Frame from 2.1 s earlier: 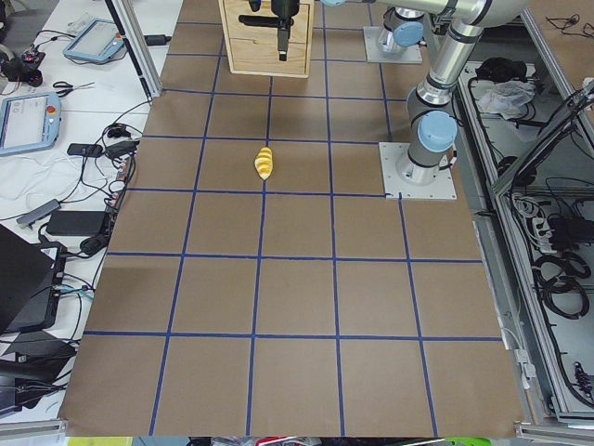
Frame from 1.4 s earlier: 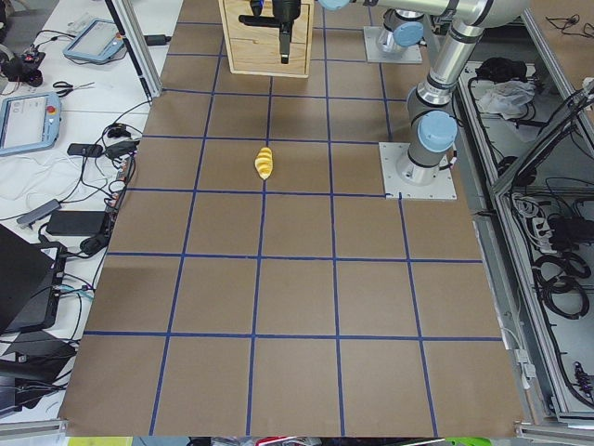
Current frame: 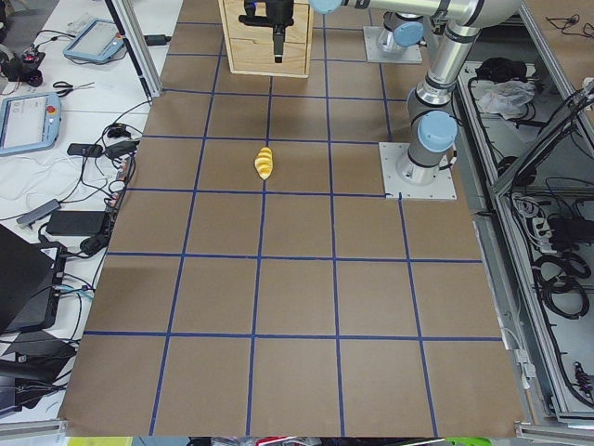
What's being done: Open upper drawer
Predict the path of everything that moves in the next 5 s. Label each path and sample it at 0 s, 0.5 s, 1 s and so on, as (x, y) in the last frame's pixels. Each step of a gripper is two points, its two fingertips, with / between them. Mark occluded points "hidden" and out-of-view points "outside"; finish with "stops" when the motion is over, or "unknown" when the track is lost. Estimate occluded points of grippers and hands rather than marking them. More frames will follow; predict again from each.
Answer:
black robot gripper: (278, 62)/(278, 59) (263, 51)/(263, 48) (261, 47)/(261, 44) (261, 44)/(261, 41) (261, 44)/(261, 41) (262, 45)/(262, 42) (262, 46)/(262, 43) (261, 48)/(261, 44) (260, 52)/(260, 48) (259, 56)/(258, 52) (257, 59)/(256, 55)

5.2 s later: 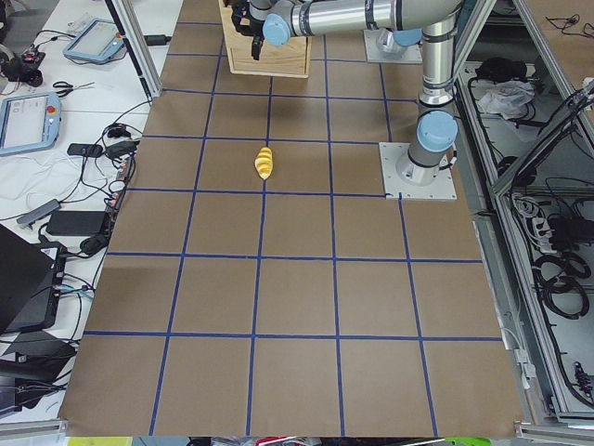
wooden drawer with black handle: (265, 12) (265, 14) (264, 16) (264, 18) (264, 19) (263, 20) (261, 25) (260, 29) (260, 33) stops
black robot gripper: (256, 60)/(254, 56) (254, 62)/(253, 57) (253, 64)/(251, 59) (252, 65)/(250, 61) (252, 66)/(250, 62) (251, 68)/(249, 63) (249, 74)/(247, 69) (249, 79)/(246, 74) (251, 82)/(248, 77) (255, 83)/(251, 79) (259, 82)/(255, 77)

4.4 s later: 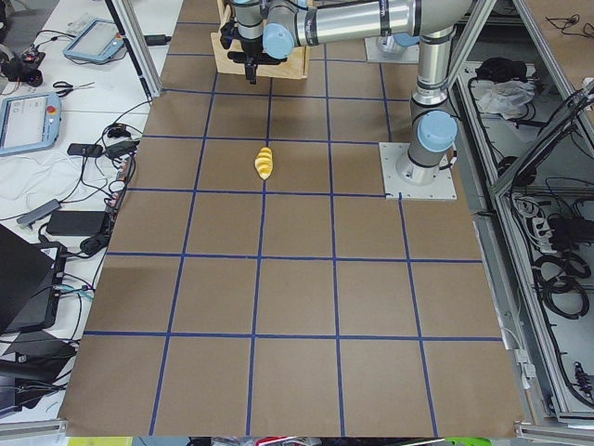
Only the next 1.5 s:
black robot gripper: (253, 84)/(250, 79) (258, 82)/(254, 77) (263, 81)/(259, 76) (267, 80)/(264, 74)

